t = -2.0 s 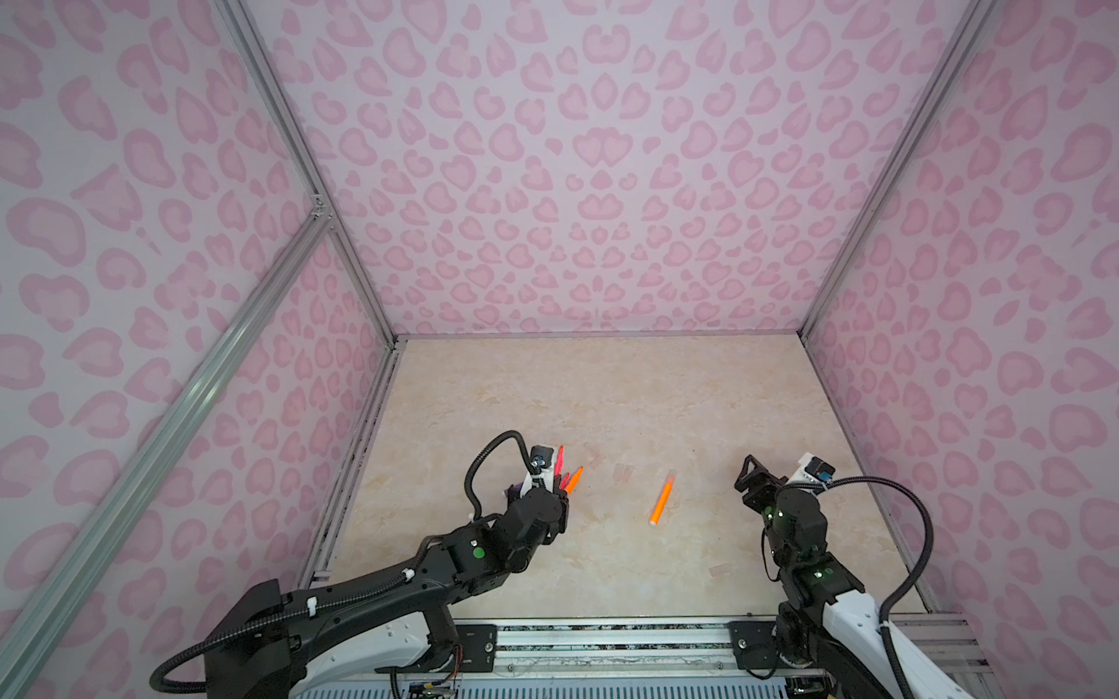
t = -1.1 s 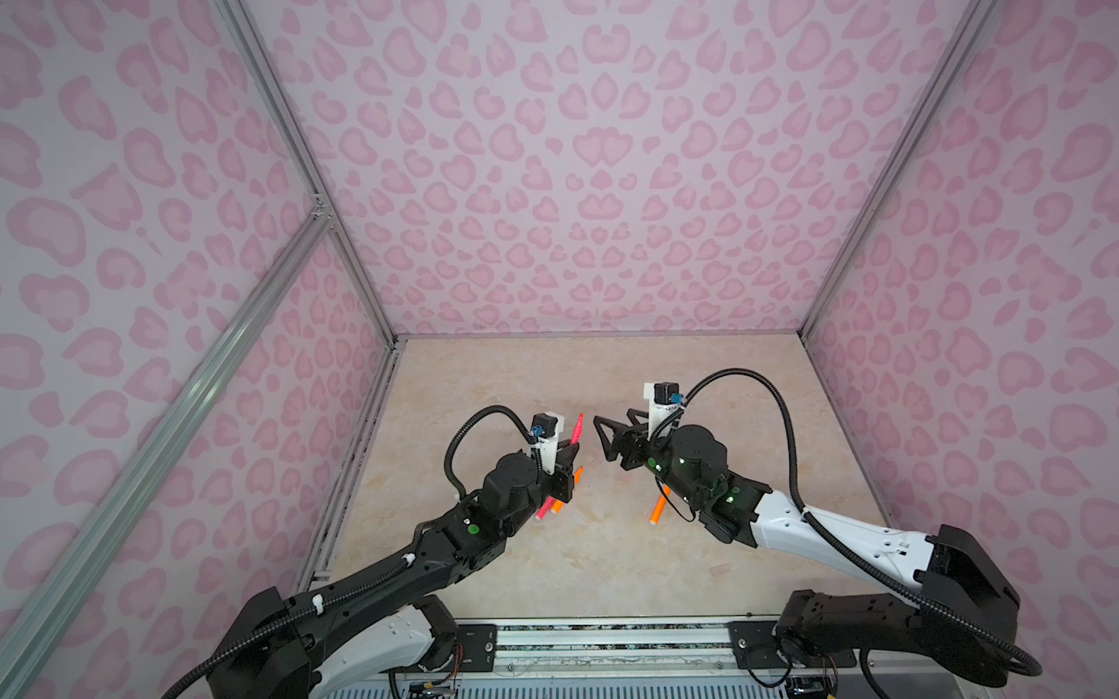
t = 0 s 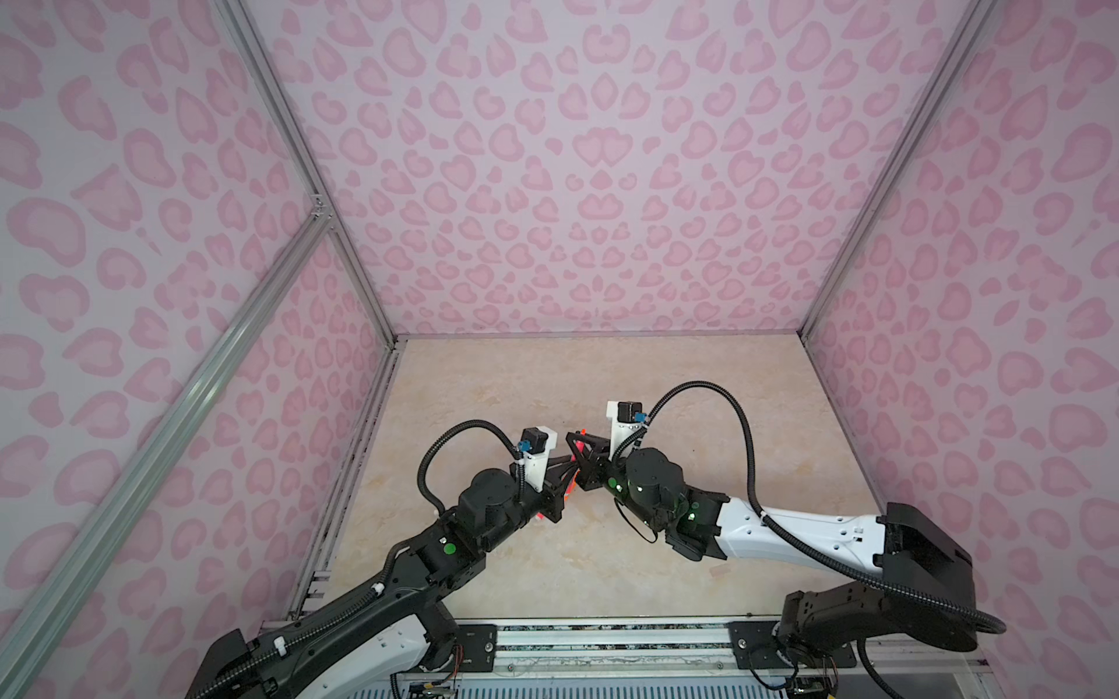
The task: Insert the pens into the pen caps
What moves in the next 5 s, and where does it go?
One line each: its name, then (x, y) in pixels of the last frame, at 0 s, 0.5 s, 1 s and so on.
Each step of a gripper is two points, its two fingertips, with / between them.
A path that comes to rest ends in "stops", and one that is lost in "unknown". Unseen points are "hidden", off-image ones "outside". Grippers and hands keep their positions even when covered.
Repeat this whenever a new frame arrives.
pink highlighter pen: (575, 454) (578, 438) (591, 400) (587, 383) (565, 379) (545, 397) (531, 412) (518, 426) (514, 431) (533, 447) (556, 473)
robot's left gripper: (574, 459)/(578, 462) (576, 444)/(590, 451) (597, 399)/(603, 402) (591, 390)/(596, 393) (567, 386)/(574, 389) (549, 403)/(556, 405) (535, 425)/(541, 427) (524, 433)/(531, 435) (518, 436)/(525, 438) (545, 448)/(551, 451) (560, 485)/(566, 487)
robot's right gripper: (570, 436)/(571, 436) (575, 419)/(578, 419) (586, 379)/(589, 379) (593, 383)/(618, 387) (671, 470)/(699, 485) (701, 523)/(729, 546) (707, 550)/(734, 576) (709, 554)/(721, 566) (701, 546)/(718, 555) (703, 554)/(722, 560) (695, 556)/(710, 558)

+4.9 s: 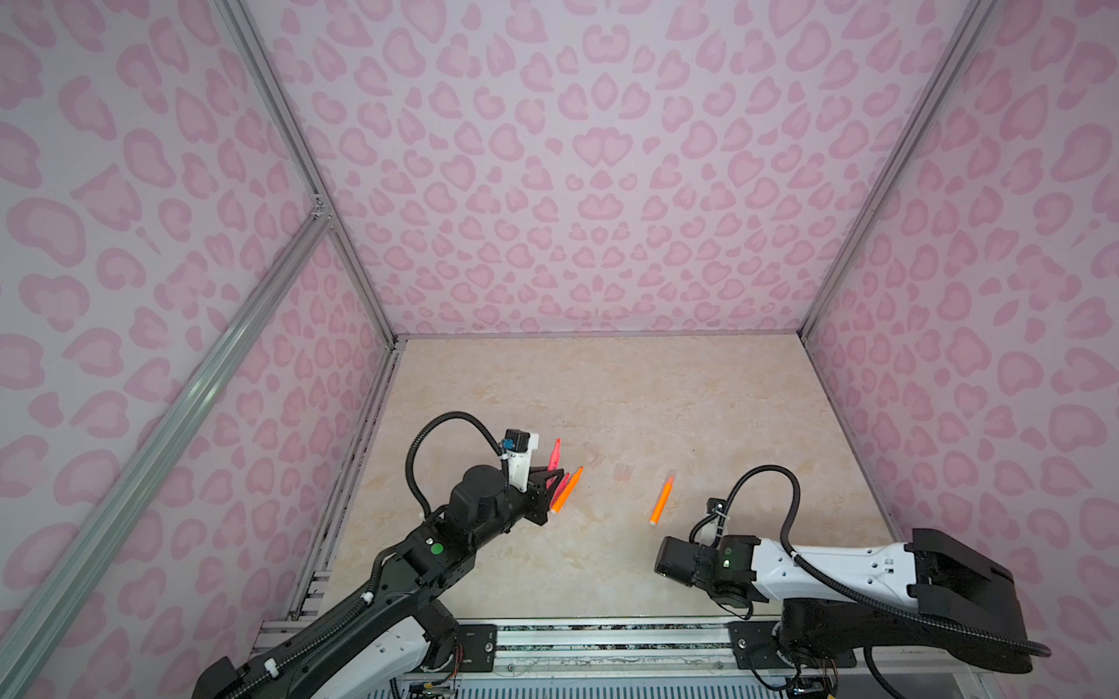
pink highlighter pen: (553, 463) (560, 481) (561, 479) (561, 478) (570, 481) (582, 485) (593, 489) stops
robot's left gripper: (558, 470)/(564, 473) (568, 484)/(574, 487) (565, 483)/(571, 486) (565, 483)/(571, 486) (565, 483)/(571, 486) (576, 487)/(582, 490) (599, 497)/(604, 502) (600, 497)/(605, 503) (601, 493)/(606, 497) stops
robot's right gripper: (697, 556)/(712, 558) (691, 558)/(710, 561) (692, 564)/(711, 566) (694, 565)/(702, 565) (697, 563)/(702, 563) (686, 516)/(691, 516) (670, 464)/(674, 465) (637, 447)/(641, 447) (637, 446)/(641, 447) (618, 446)/(621, 445) (611, 440)/(615, 440)

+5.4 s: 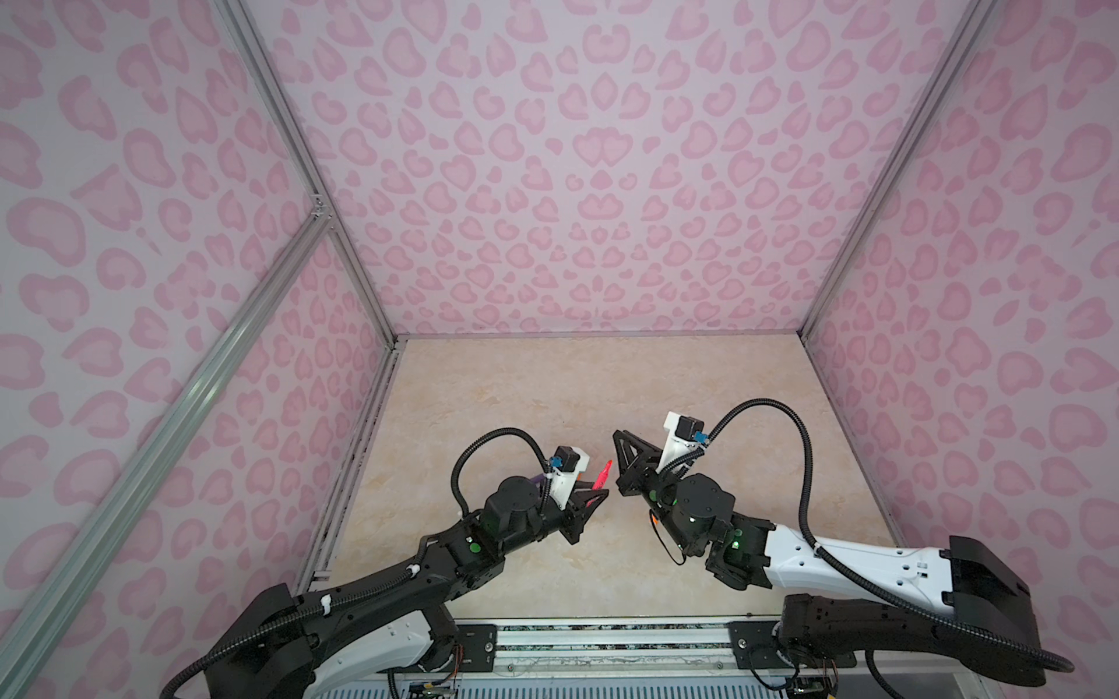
pink highlighter pen: (598, 482) (596, 482) (592, 484) (586, 486) (579, 489) (572, 493) (572, 491) (570, 495) (568, 500) (567, 505) (563, 514)
robot's left gripper: (603, 488)/(608, 493) (601, 487)/(606, 492) (598, 486)/(603, 490) (589, 492)/(594, 496) (583, 490)/(588, 494) (581, 489)/(586, 493) (582, 487)/(587, 492) (583, 486)/(589, 490) (581, 485)/(587, 489) (579, 495)/(584, 499) (571, 501)/(576, 505)
robot's right gripper: (616, 433)/(620, 434) (609, 440)/(613, 440) (601, 445)/(604, 445) (590, 454)/(594, 454) (580, 461)/(583, 460) (578, 461)/(582, 459) (572, 447)/(590, 442) (570, 436)/(586, 435) (572, 444)/(574, 444) (569, 461)/(572, 460) (565, 470)/(569, 470)

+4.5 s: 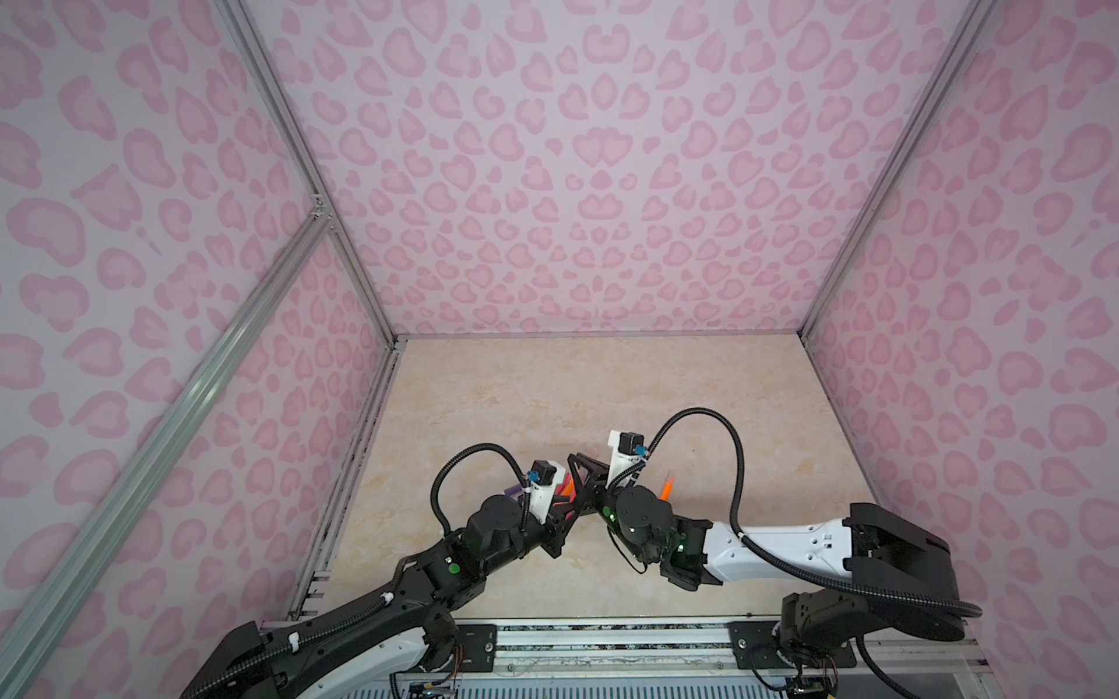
pink highlighter pen: (566, 505) (563, 514) (563, 515) (565, 512) (576, 479) (607, 469) (643, 486) hidden hidden (650, 498) (650, 498)
robot's left gripper: (578, 496)/(583, 500) (571, 501)/(576, 506) (572, 498)/(577, 502) (576, 503)/(581, 508) (566, 466)/(572, 469) (615, 474)/(621, 477) (647, 492)/(653, 495) (646, 492)/(652, 496) (646, 493)/(655, 498) (630, 492)/(643, 500) (581, 460)/(600, 466)
robot's right gripper: (568, 462)/(572, 461) (565, 471)/(569, 470) (571, 471)/(575, 470) (576, 474)/(579, 473) (602, 454)/(626, 454) (688, 435)/(713, 445) (775, 461)/(804, 479) (782, 467)/(810, 486) (768, 463)/(796, 479) stops

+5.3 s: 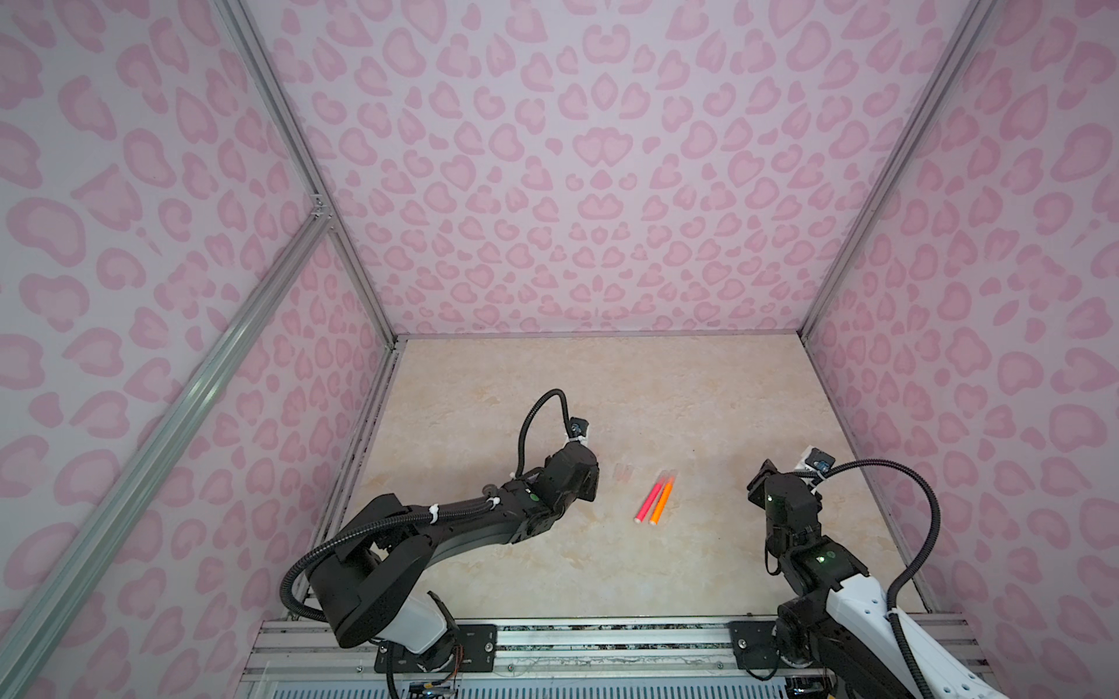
robot's left gripper: (577, 458)/(595, 463) (566, 470)/(583, 474) (560, 487)/(573, 491) (568, 495)/(581, 500) (563, 489)/(581, 495) (565, 489)/(582, 495) (571, 491)/(584, 496) (572, 490)/(584, 495) (570, 488)/(583, 492) stops

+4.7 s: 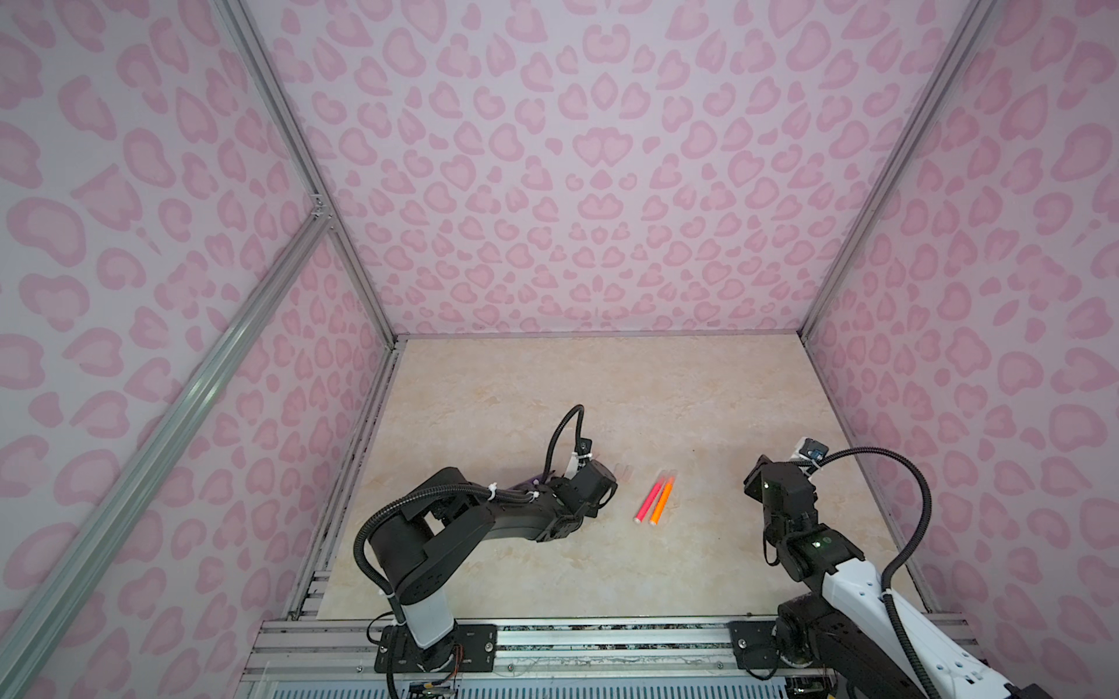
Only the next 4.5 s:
robot's right gripper: (761, 457)/(788, 472) (725, 430)/(756, 442) (608, 461)/(633, 459) (589, 468)/(613, 467) (579, 476)/(601, 473) (572, 478)/(585, 476) (567, 479)/(575, 478) (571, 478)/(575, 477) (570, 480)/(574, 480) (558, 480)/(574, 477)

